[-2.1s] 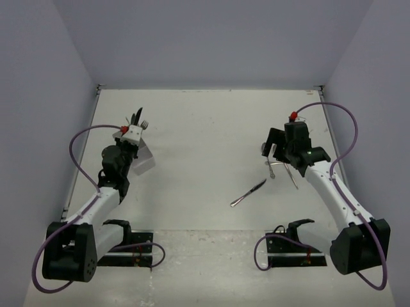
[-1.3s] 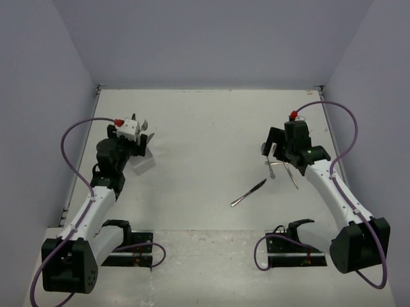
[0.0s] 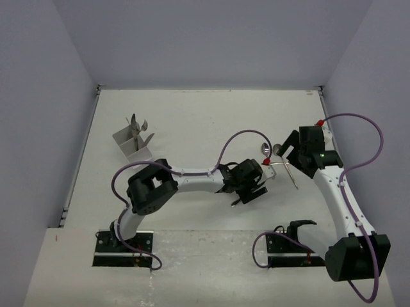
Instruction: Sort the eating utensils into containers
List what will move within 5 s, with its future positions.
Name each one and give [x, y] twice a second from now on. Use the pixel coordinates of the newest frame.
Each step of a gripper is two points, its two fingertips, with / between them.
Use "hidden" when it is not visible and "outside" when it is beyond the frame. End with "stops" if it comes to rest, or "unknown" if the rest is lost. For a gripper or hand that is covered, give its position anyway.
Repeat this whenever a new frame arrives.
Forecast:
silver table knife: [249, 193] [249, 193] [238, 186] [204, 163] [156, 130] [135, 125] [138, 130] [143, 145] stops
robot's left gripper: [240, 177]/[250, 196] [246, 193]/[248, 197] [239, 190]/[239, 191] [220, 157]/[220, 158] [154, 126]/[154, 126] [135, 129]/[135, 129] [137, 134]/[137, 134] [122, 123]/[145, 131] [143, 108]/[164, 112] [139, 108]/[161, 111] [142, 112]/[164, 115]
robot's right gripper: [282, 153]/[301, 167] [283, 153]/[302, 167] [284, 152]/[304, 165] [286, 150]/[306, 163] [284, 150]/[305, 163] [282, 151]/[303, 163] [282, 150]/[303, 162] [279, 150]/[300, 161] [281, 164]/[302, 172] [284, 171]/[292, 173] [282, 169]/[283, 169]

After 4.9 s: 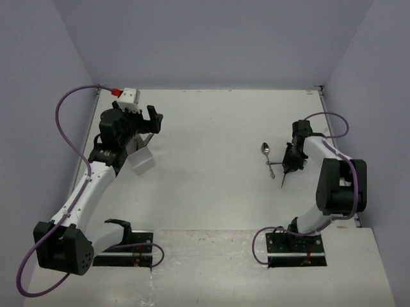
long thin-handled round spoon: [287, 164] [260, 152] [226, 144] [233, 163] [241, 167] [241, 168] [241, 164] [236, 164] [228, 169] [227, 171] [224, 172]
robot's left gripper: [139, 112]/[162, 115] [179, 122]/[196, 129] [209, 138]/[225, 139] [205, 137]/[222, 132] [180, 137]/[199, 129] [176, 142]/[197, 136] [173, 142]/[194, 135] [178, 143]/[198, 138] [192, 153]/[210, 149] [189, 153]/[207, 150] [182, 156]/[200, 152]
robot's right gripper: [285, 171]/[286, 171] [261, 157]/[261, 157] [228, 148]/[228, 148] [223, 147]/[223, 147] [229, 159]/[245, 155] [242, 169]/[256, 165] [246, 170]/[249, 169] [241, 171]/[241, 171] [227, 163]/[227, 163] [225, 172]/[234, 169] [225, 171]/[226, 171]

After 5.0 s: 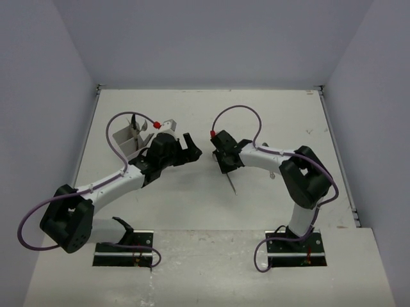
long thin-handled round spoon: [224, 172] [217, 165] [211, 166] [206, 165] [182, 159] [155, 152] [152, 153] stops
robot's left gripper: [182, 156]/[200, 152] [188, 159]/[205, 155] [197, 159]/[210, 154] [211, 153]/[212, 153] [175, 122]/[177, 122] [158, 135]/[160, 137] [151, 133]/[161, 143] [145, 123]/[163, 137] [140, 115]/[161, 130] [136, 114]/[158, 128] [125, 115]/[150, 128]
robot's right gripper: [225, 170]/[226, 170] [216, 164]/[216, 163] [208, 164]/[208, 164] [205, 164]/[206, 163] [201, 153]/[221, 149] [224, 146]/[244, 146] [249, 148]/[269, 154] [257, 149]/[275, 153] [261, 153]/[276, 155] [261, 158]/[272, 158] [264, 161]/[271, 161]

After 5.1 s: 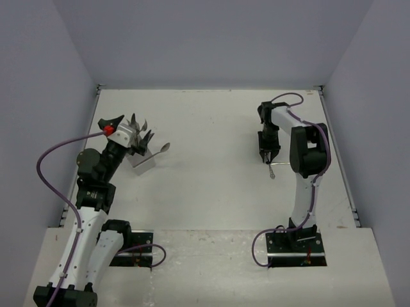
ornate-handled silver spoon: [268, 161] [254, 158] [237, 152] [220, 139] [217, 141] [215, 141] [214, 137] [173, 135] [148, 151] stops
robot's left gripper: [125, 115]/[150, 129] [122, 117]/[148, 131] [135, 114]/[158, 128] [190, 126]/[205, 133] [200, 133]/[217, 136] [209, 132]/[220, 133] [221, 130]/[221, 130] [182, 118]/[182, 118] [151, 146]/[151, 146] [150, 140]/[151, 140] [144, 139]/[155, 145]
robot's right gripper: [265, 162]/[271, 162] [254, 165]/[255, 165] [237, 157]/[237, 157] [220, 143]/[220, 143] [216, 147]/[216, 147] [215, 146]/[215, 146] [212, 146]/[217, 144] [214, 145]/[231, 139] [228, 143]/[247, 141] [232, 143]/[252, 142] [255, 133]/[272, 144]

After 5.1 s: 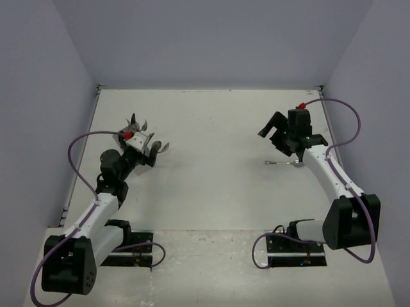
plain silver spoon: [285, 163] [285, 163] [285, 163] [285, 163] [285, 163] [285, 163] [285, 161] [285, 154] [285, 153] [286, 151] [279, 144]
robot's left gripper: [139, 135]/[159, 146] [132, 109]/[155, 120] [131, 92]/[154, 100] [123, 81]/[148, 89] [118, 79]/[143, 87] [120, 79]/[145, 89] [122, 80]/[147, 90] [119, 79]/[145, 90] [118, 80]/[144, 91] [113, 80]/[140, 90] [113, 81]/[140, 91]
robot's right gripper: [259, 134]/[276, 146] [272, 150]/[284, 167] [276, 158]/[282, 168] [276, 160]/[282, 169] [272, 156]/[282, 172] [276, 152]/[287, 168] [277, 148]/[286, 161] [280, 149]/[282, 152] [282, 147]/[286, 155] [286, 153]/[286, 153] [277, 144]/[277, 144]

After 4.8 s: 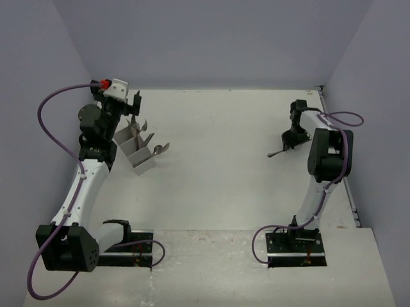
plain silver spoon: [287, 149] [262, 135] [230, 133] [218, 137] [215, 135] [211, 134] [176, 122] [155, 143] [149, 149] [148, 153] [148, 154]
robot's left gripper: [111, 81]/[138, 90] [130, 81]/[153, 89] [193, 111]/[206, 118] [207, 122]/[221, 124] [211, 124]/[218, 125] [217, 127]/[217, 127] [176, 105]/[176, 105] [159, 132]/[159, 132] [154, 142]/[155, 143] [142, 132]/[160, 146] [97, 115]/[118, 100]
robot's right gripper: [285, 150]/[285, 150] [262, 133]/[262, 133] [229, 133]/[229, 133] [217, 138]/[217, 138] [215, 135]/[215, 135] [209, 136]/[220, 135] [216, 138]/[232, 133] [219, 141]/[236, 136] [227, 140]/[244, 137] [233, 138]/[251, 137] [255, 145]/[274, 149]

